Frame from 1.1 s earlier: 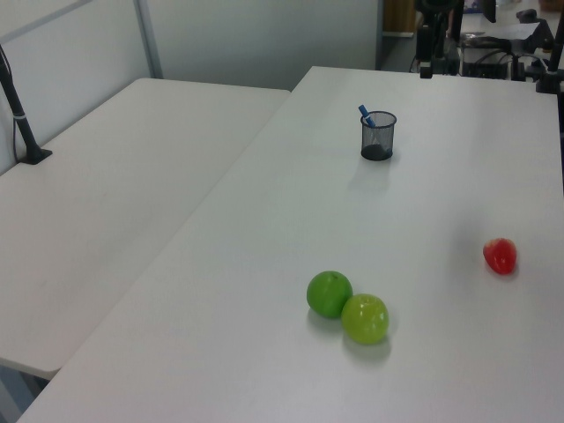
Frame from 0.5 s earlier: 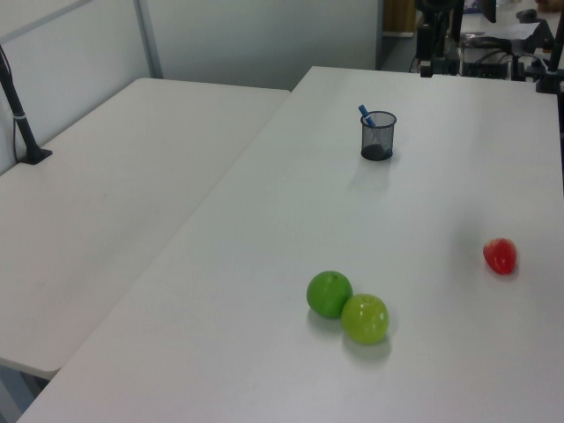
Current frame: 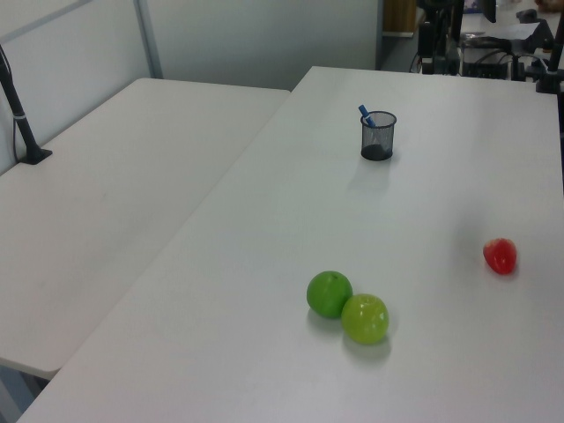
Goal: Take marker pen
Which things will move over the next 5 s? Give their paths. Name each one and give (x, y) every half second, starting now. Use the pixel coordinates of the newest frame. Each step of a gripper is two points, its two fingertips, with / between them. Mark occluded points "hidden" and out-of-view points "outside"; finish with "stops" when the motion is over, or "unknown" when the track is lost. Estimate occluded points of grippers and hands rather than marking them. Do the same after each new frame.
blue and white marker pen: (375, 130) (375, 130) (375, 130) (375, 130) (375, 130) (375, 130) (375, 130) (375, 130) (375, 130) (375, 126) (375, 109)
gripper: (439, 53)/(428, 72) (446, 43)/(435, 60) (424, 49)/(412, 65) (395, 65)/(381, 82) (378, 84)/(363, 100) (369, 99)/(358, 111) (366, 104)/(359, 112) (366, 105)/(360, 111) (364, 107)/(361, 110) (364, 104)/(361, 107) (363, 88)/(360, 91)

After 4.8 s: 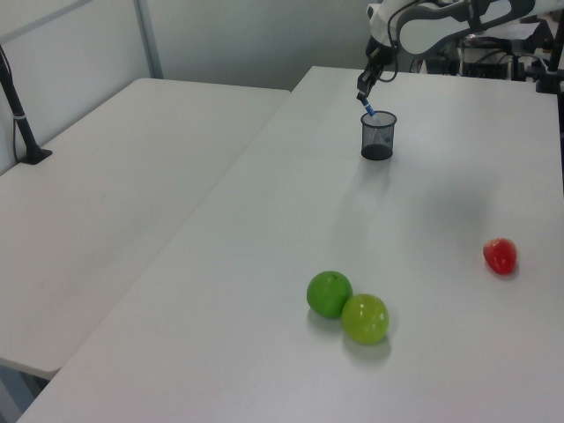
blue and white marker pen: (375, 119) (375, 90) (372, 71) (374, 97) (383, 146) (389, 187) (393, 206) (389, 219) (386, 224) stops
gripper: (364, 96)/(361, 99) (364, 63)/(361, 66) (366, 32)/(363, 34) (359, 66)/(357, 68) (363, 117)/(360, 120) (365, 164)/(363, 167) (368, 189)/(366, 193) (367, 189)/(365, 194) (371, 175)/(362, 195) (370, 174)/(361, 194) (379, 130)/(371, 152)

